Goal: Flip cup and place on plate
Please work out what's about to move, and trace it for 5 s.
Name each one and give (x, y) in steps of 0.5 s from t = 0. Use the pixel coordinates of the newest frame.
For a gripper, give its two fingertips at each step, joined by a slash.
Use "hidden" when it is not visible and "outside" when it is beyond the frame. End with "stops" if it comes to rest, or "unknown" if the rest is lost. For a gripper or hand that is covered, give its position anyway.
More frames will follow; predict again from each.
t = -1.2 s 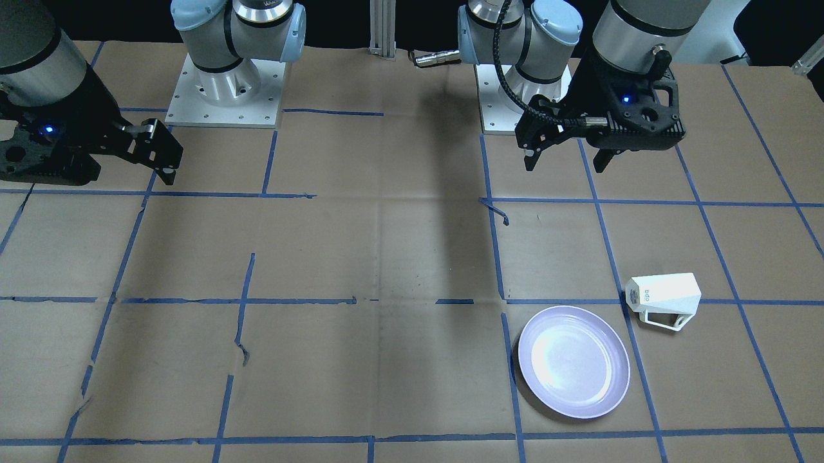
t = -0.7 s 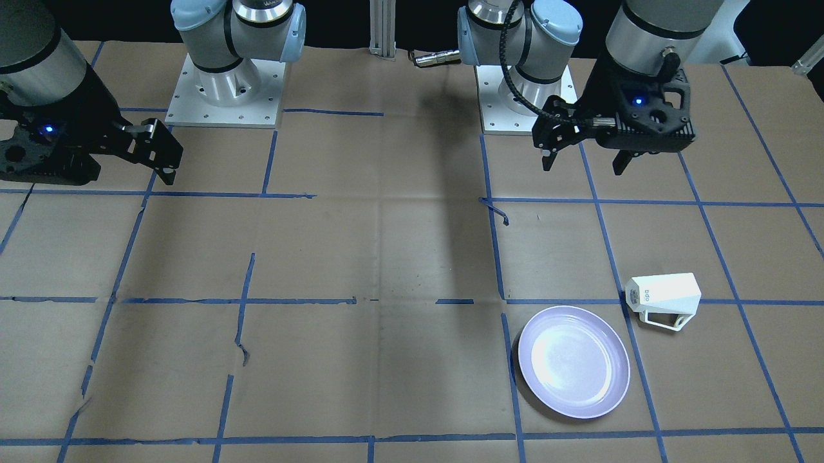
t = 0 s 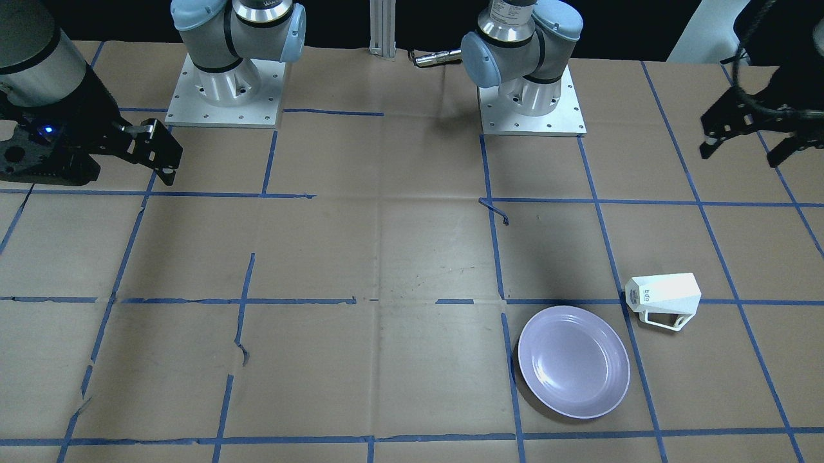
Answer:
white angular cup: (663, 297) (663, 297) (663, 297) (663, 297) (663, 297) (665, 298) (668, 299) (668, 296) (665, 290) (641, 307) (612, 329)
robot's left gripper: (765, 164)/(703, 156) (820, 190)/(775, 177) (783, 245)/(757, 230) (738, 280)/(721, 261) (706, 291)/(697, 270) (693, 296)/(688, 277) (679, 290)/(676, 281) (695, 282)/(694, 280) (676, 273)/(675, 272) (624, 307)/(621, 306) (581, 330)/(578, 329)

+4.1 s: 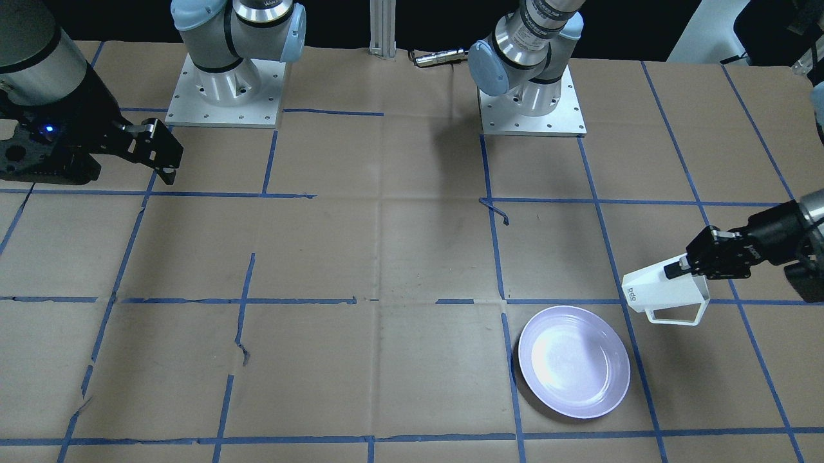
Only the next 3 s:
white angular cup: (664, 289) (635, 311) (606, 333) (582, 350) (582, 345) stops
robot's left gripper: (667, 276)/(666, 275) (614, 314)/(611, 313) (577, 331)/(574, 330) (565, 334)/(563, 333) (576, 333)/(556, 325) (604, 294)/(547, 281) (598, 218)/(533, 212)

